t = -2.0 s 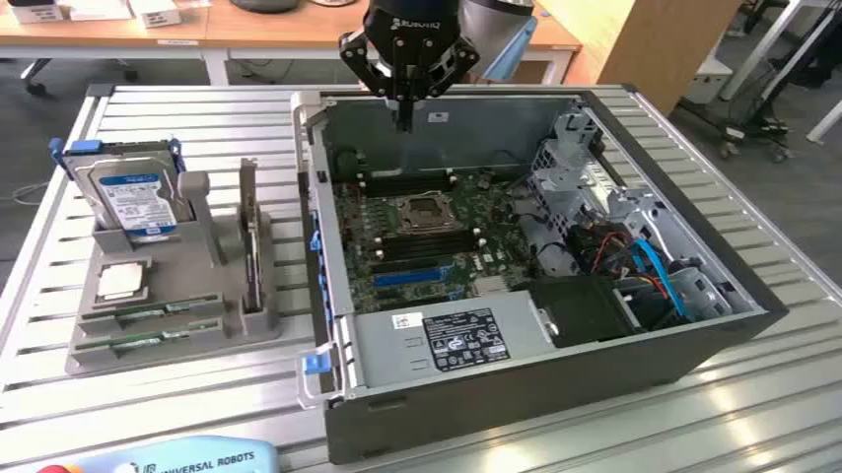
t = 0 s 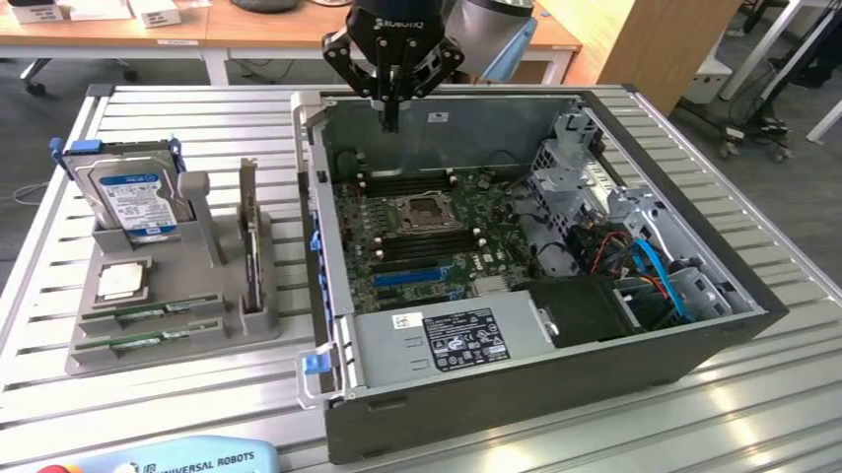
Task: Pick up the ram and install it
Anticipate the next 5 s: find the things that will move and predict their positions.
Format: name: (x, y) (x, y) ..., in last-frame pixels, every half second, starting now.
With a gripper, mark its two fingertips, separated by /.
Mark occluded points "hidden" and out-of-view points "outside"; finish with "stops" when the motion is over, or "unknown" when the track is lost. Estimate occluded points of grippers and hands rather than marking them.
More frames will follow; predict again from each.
gripper: (390, 127)/(390, 127) (376, 128)/(376, 128) (361, 128)/(361, 128) (345, 129)/(345, 129) (327, 130)/(327, 130) (313, 131)/(313, 131) (301, 132)/(300, 132) (284, 134)/(284, 134) (270, 135)/(270, 135) (254, 137)/(253, 137) (234, 138)/(234, 138)

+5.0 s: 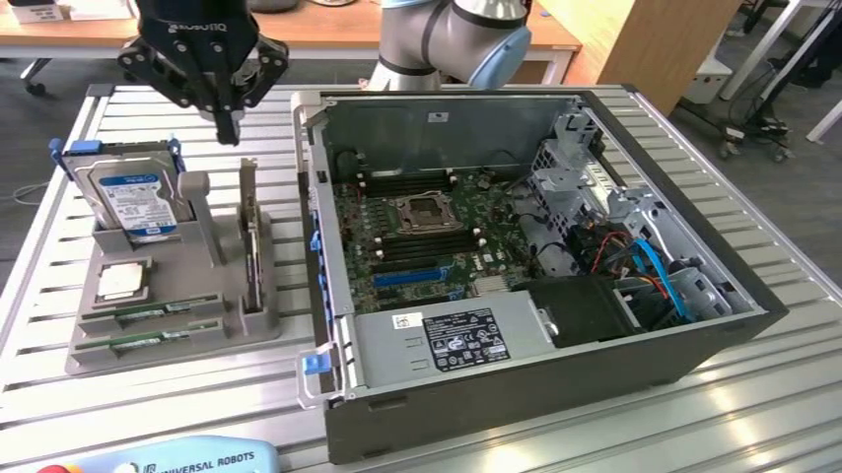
gripper: (234, 138)/(234, 138) (216, 139)/(216, 139) (197, 141)/(197, 141) (178, 142)/(178, 142) (161, 143)/(161, 143) (149, 144)/(148, 144) (135, 145)/(135, 145) (130, 146)/(129, 146) (129, 146)/(129, 146) (128, 148)/(128, 148) (127, 153)/(126, 153)

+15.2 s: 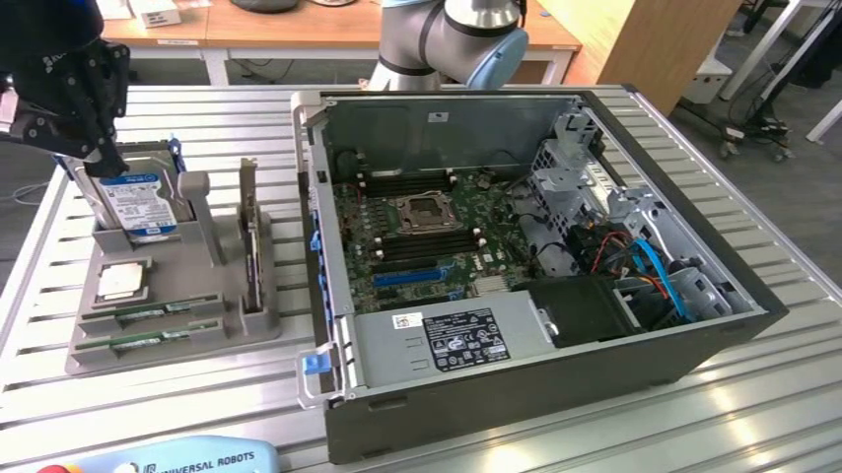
gripper: (110, 173)/(109, 173) (109, 173)/(109, 174) (108, 174)/(108, 175) (108, 175)/(108, 176) (108, 176)/(107, 176) (107, 176)/(107, 176) (107, 176)/(107, 176) (108, 174)/(107, 178) (111, 166)/(104, 186) (112, 168)/(105, 189) (116, 176)/(109, 197)

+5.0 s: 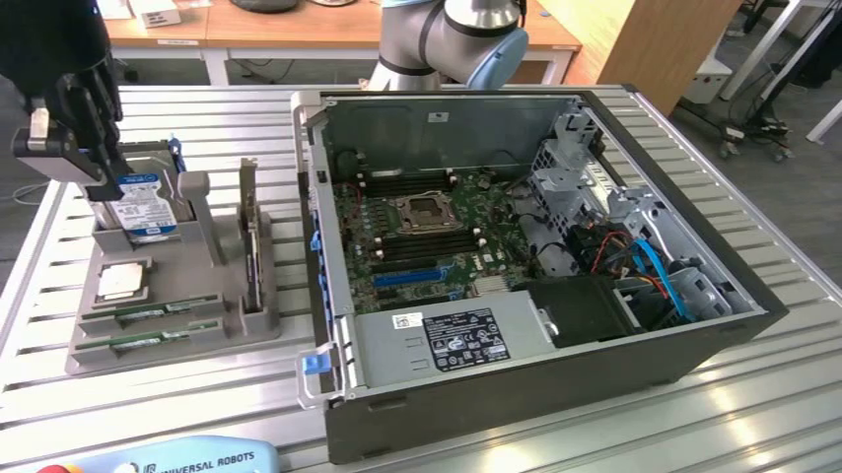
gripper: (116, 176)/(109, 197) (119, 183)/(113, 204) (123, 191)/(117, 211) (126, 198)/(120, 218) (130, 205)/(124, 225) (131, 207)/(125, 227) (131, 208)/(125, 229) (129, 213)/(124, 234) (128, 219)/(122, 241) (126, 226)/(120, 248) (124, 233)/(119, 255)

